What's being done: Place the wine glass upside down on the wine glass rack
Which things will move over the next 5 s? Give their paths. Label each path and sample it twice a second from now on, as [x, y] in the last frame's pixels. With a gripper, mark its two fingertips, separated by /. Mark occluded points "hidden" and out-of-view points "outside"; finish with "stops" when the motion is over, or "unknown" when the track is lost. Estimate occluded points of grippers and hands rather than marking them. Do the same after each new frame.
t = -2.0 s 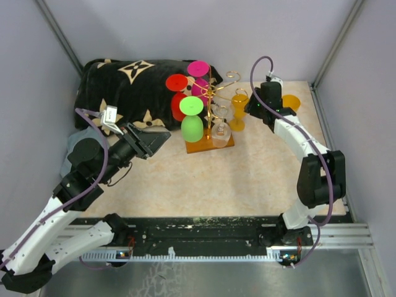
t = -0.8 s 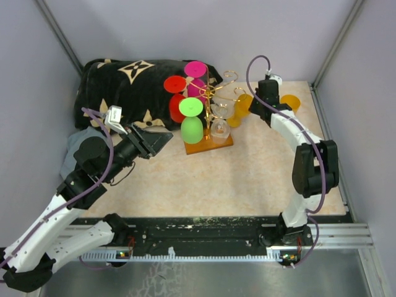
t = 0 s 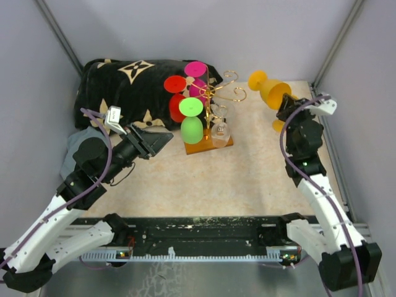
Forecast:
yellow plastic wine glass: [271, 90] [267, 86] [241, 101] [237, 110] [233, 113] [228, 115] [225, 116] [223, 119] [216, 118] [203, 104] [199, 99]
robot's left gripper: [168, 135]/[172, 134] [175, 135]/[178, 135] [180, 131]/[180, 133] [174, 121]/[170, 123] [182, 121]/[174, 122] [187, 129]/[176, 131] [187, 131]/[178, 133] [182, 132]/[182, 132] [171, 136]/[171, 136] [170, 132]/[170, 132] [183, 119]/[183, 119]
robot's right gripper: [287, 93]/[287, 94] [288, 87]/[288, 87] [253, 95]/[253, 94] [247, 99]/[247, 99] [244, 100]/[243, 99] [236, 103]/[235, 102] [233, 104]/[233, 104] [232, 106]/[231, 105] [233, 109]/[229, 105] [244, 106]/[243, 101] [243, 99]/[245, 94]

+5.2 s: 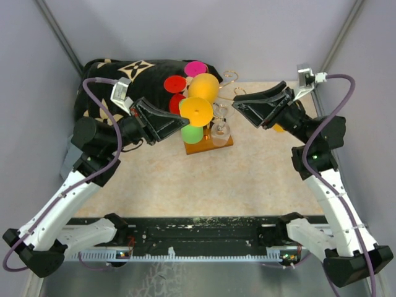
yellow plastic wine glass: [200, 99] [200, 100] [201, 100] [201, 98] [210, 85] [226, 66] [234, 57] [229, 57] [226, 58] [224, 65] [222, 73]
robot's left gripper: [189, 119]/[189, 119] [192, 117]/[192, 117] [193, 118]/[193, 118] [192, 117]/[193, 117] [181, 116]/[183, 121] [175, 119]/[177, 125] [174, 121]/[176, 128] stops
robot's right gripper: [233, 101]/[235, 96] [216, 112]/[217, 107] [206, 113]/[207, 110] [206, 110]/[206, 109] [210, 99]/[211, 98] [227, 72]/[227, 72] [231, 54]/[231, 54] [227, 58]/[227, 58] [225, 58]/[226, 59] [225, 62]/[225, 62] [223, 66]/[224, 67]

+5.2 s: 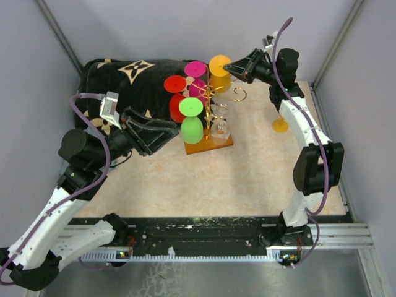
yellow plastic wine glass: [221, 75] [226, 81] [232, 82] [235, 79] [233, 82] [236, 90] [232, 90] stops
robot's left gripper: [175, 123]/[178, 130] [175, 124]/[178, 130] [175, 124]/[178, 130] [176, 123]/[178, 129] [177, 123]/[180, 129] [178, 123]/[180, 129] [176, 123]/[179, 129] [176, 123]/[178, 130] [174, 125]/[176, 131] [172, 131]/[174, 138] [172, 137]/[174, 143]
robot's right gripper: [224, 68]/[224, 68] [227, 75]/[227, 76] [236, 73]/[236, 74] [239, 72]/[240, 72] [238, 72]/[238, 72] [235, 67]/[235, 70] [235, 71]/[236, 76] [238, 70]/[239, 76] [247, 72]/[251, 77] [268, 90]/[276, 95] [276, 104]/[285, 109]

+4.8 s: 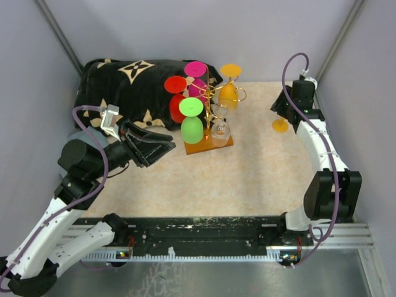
yellow plastic wine glass: [287, 110] [287, 110] [287, 110] [285, 113] [284, 99] [282, 85] [271, 74] [246, 78] [233, 90] [224, 99] [218, 103]
robot's left gripper: [172, 137]/[175, 143] [172, 138]/[174, 144] [172, 138]/[175, 144] [173, 138]/[176, 144] [174, 138]/[176, 144] [176, 135]/[178, 141] [184, 131]/[186, 135] [186, 125]/[186, 130] [184, 113]/[179, 117] [189, 112]/[180, 113] [185, 111]/[175, 113]
robot's right gripper: [274, 106]/[283, 111] [278, 98]/[288, 102] [276, 102]/[285, 106] [280, 104]/[281, 104] [284, 96]/[285, 97] [290, 79]/[290, 80] [286, 76]/[287, 75] [268, 75]/[268, 75] [258, 86]/[258, 86] [246, 96]/[246, 96] [243, 98]/[242, 98]

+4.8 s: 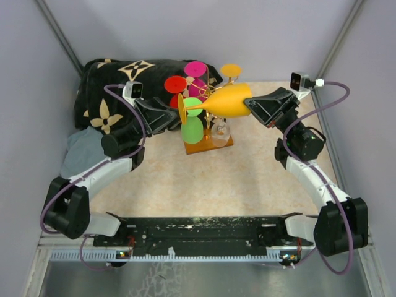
yellow plastic wine glass: [220, 102] [214, 103] [208, 105] [202, 104] [195, 100] [194, 102] [193, 102] [203, 96] [219, 90] [256, 88] [276, 90]
robot's left gripper: [187, 111]/[177, 113] [179, 110]/[177, 110] [173, 111]/[173, 111] [165, 113]/[165, 113] [171, 111]/[171, 111] [180, 110]/[180, 110] [180, 110]/[180, 110] [177, 109]/[177, 112] [171, 111]/[171, 118] [166, 114]/[166, 123] [164, 119]/[164, 127]
robot's right gripper: [244, 98]/[243, 98] [236, 98]/[235, 98] [234, 100]/[230, 98] [239, 106]/[238, 102] [231, 101]/[233, 98] [208, 110]/[209, 106] [191, 115]/[192, 113] [194, 113]/[194, 112] [214, 110]/[215, 109] [255, 100]/[255, 100] [264, 95]/[265, 95]

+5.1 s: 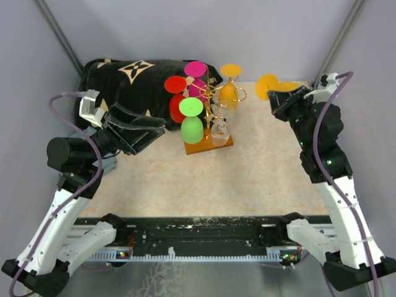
yellow plastic wine glass: [280, 90] [262, 92] [251, 91] [243, 88] [240, 88] [239, 90] [238, 93] [236, 94] [235, 97] [236, 99] [236, 100]
robot's right gripper: [270, 91]/[270, 92] [259, 90]/[260, 90] [251, 86]/[251, 86] [245, 83]/[245, 83] [242, 85]/[242, 85] [242, 84]/[242, 85] [239, 87]/[239, 87] [238, 88]/[238, 89] [237, 91]/[238, 91] [239, 93]/[239, 93] [241, 94]/[242, 95]

